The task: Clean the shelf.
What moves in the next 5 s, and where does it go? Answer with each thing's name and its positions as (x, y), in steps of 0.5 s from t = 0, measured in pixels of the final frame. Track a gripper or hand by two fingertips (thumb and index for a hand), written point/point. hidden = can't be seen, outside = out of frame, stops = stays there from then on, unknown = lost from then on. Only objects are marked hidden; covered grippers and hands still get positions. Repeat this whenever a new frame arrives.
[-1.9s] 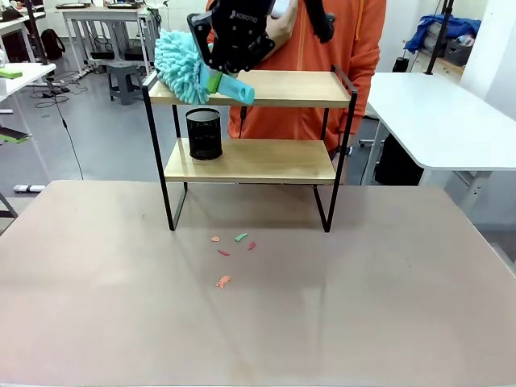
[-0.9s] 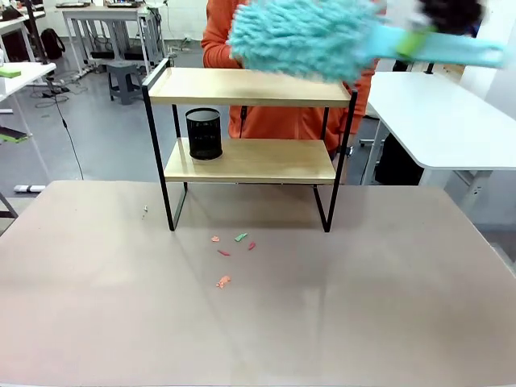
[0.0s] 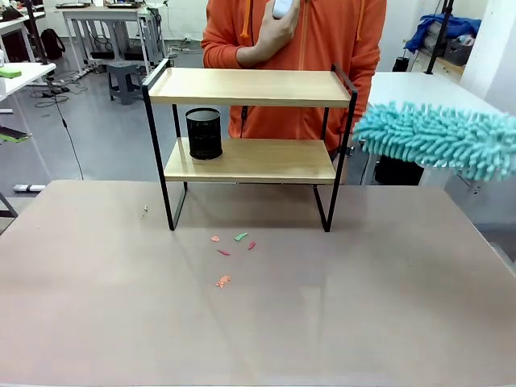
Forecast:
turquoise microfiber duster: (477, 145) (474, 160) (475, 158) (476, 156) (491, 177) (500, 193) (476, 195) (415, 222) (391, 226) (376, 206) (374, 194)
white digital clock: (282, 3) (280, 2) (275, 33) (270, 65) (283, 65) (293, 65) stops
hand on the left: (270, 2)/(295, 0) (267, 0)/(293, 0) (265, 21)/(275, 26) (263, 43)/(256, 52) (280, 38)/(268, 28) (289, 37)/(281, 28) (238, 125)/(234, 131) (238, 143)/(235, 151) outside outside outside
hand on the right: (335, 171)/(340, 184) (335, 171)/(340, 184) (335, 171)/(340, 184) (335, 171)/(340, 184) (335, 171)/(341, 184) (335, 171)/(341, 184) (335, 171)/(340, 184) (336, 170)/(341, 183) (332, 166)/(336, 180) (315, 156)/(319, 169) (313, 153)/(317, 166)
robot's left gripper: (16, 78)/(25, 137) (16, 78)/(25, 137) (16, 78)/(25, 137) (16, 78)/(25, 137) outside/(21, 126) (110, 117)/(117, 179) (114, 106)/(122, 169) (211, 116)/(203, 167) (236, 137)/(230, 184) (258, 174)/(255, 217) (257, 182)/(255, 224)
robot's right gripper: outside outside outside outside outside outside outside outside outside (503, 206)/(510, 202) (504, 201)/(511, 196)

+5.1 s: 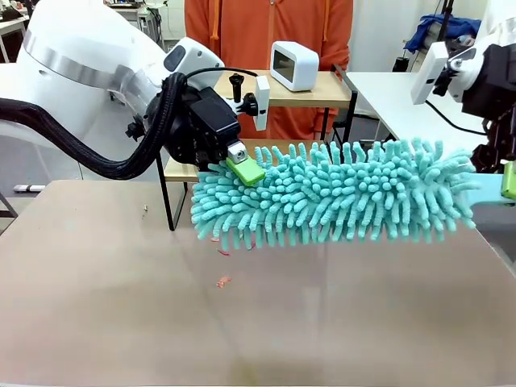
turquoise microfiber duster: (374, 193) (374, 193) (375, 192) (376, 191) (374, 192) (363, 193) (340, 193) (329, 193) (305, 164) (189, 44) (71, 45)
hand on the right: (314, 153)/(318, 166) (326, 158)/(330, 171) stops
robot's left gripper: (257, 182)/(255, 224) (256, 193)/(255, 226) (256, 217)/(255, 224) (257, 217)/(257, 224) (257, 216)/(257, 222) (256, 214)/(256, 221) (238, 203)/(239, 210) (237, 205)/(237, 211) (233, 201)/(234, 208) (85, 67)/(95, 78) (12, 85)/(20, 94)
robot's right gripper: (504, 201)/(511, 196) (503, 201)/(511, 196) (504, 200)/(512, 195) (505, 200)/(512, 195) (492, 205)/outside (490, 191)/outside (478, 201)/(508, 164) (442, 223)/(461, 188) (453, 218)/(474, 183) stops

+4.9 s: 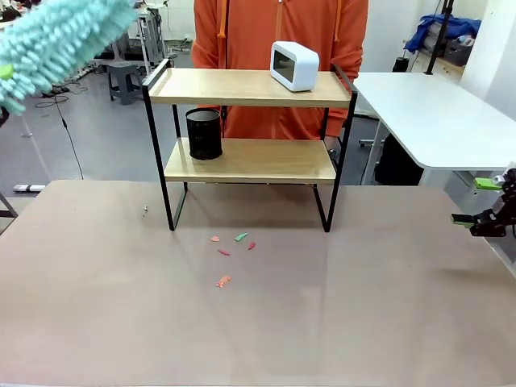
turquoise microfiber duster: (73, 34) (66, 89) (73, 118) (82, 124) (81, 123) (100, 101) (146, 51) (185, 27) (201, 34) (199, 29) (214, 27)
hand on the left: outside outside outside (129, 121)/(129, 139) (129, 121)/(132, 135) (130, 120)/(132, 134) outside outside (218, 103)/(229, 111) (213, 102)/(224, 111) (225, 100)/(234, 109)
hand on the right: (325, 159)/(329, 172) (324, 159)/(328, 172) (323, 158)/(327, 171) (322, 158)/(327, 171) (322, 158)/(327, 171) (320, 158)/(324, 170) (313, 156)/(317, 169) (305, 155)/(309, 167) (298, 154)/(302, 166) (300, 156)/(304, 168) (307, 156)/(311, 168)
robot's left gripper: (12, 72)/(22, 82) (18, 98)/(23, 107) (74, 118)/(77, 127) (71, 116)/(74, 124) (65, 106)/(76, 135) (60, 91)/(75, 127) (27, 61)/(65, 130) (96, 123)/(107, 181) (109, 128)/(118, 181) (105, 125)/(115, 180) (105, 125)/(115, 180)
robot's right gripper: (452, 218)/(473, 184) (452, 218)/(473, 184) (452, 218)/(473, 184) (452, 218)/(473, 184) (452, 218)/(473, 184) (452, 218)/(473, 184) (452, 214)/(478, 179) (408, 192)/(438, 148) (400, 183)/(426, 139) stops

